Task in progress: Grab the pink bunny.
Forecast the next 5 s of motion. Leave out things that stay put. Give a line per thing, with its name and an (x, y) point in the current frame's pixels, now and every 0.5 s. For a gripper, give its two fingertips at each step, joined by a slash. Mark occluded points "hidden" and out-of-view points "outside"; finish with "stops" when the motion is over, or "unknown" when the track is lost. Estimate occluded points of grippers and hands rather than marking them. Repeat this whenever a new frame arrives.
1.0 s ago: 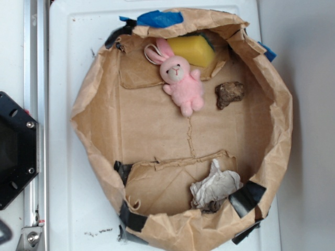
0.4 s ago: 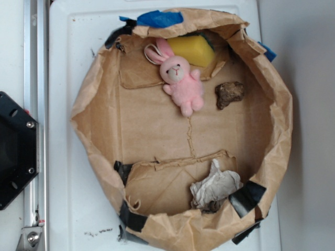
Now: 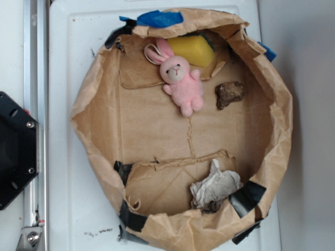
robot's right gripper: outside outside (61, 66)/(51, 150) outside/(179, 56) (194, 68)/(159, 125) (185, 63)/(146, 119) (188, 72)/(145, 123) (198, 84)/(151, 120) (199, 86)/(156, 116) (209, 80)/(167, 105) (211, 73)/(169, 97)

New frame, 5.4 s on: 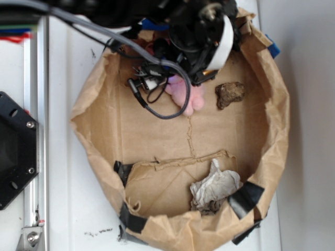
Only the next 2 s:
pink plush bunny: (178, 78) (184, 78) (165, 88) (184, 83) (183, 83)
robot's right gripper: (203, 66)/(162, 86) (204, 77)/(173, 92) (183, 86)/(155, 101) (195, 71)/(173, 104) (184, 68)/(184, 112)

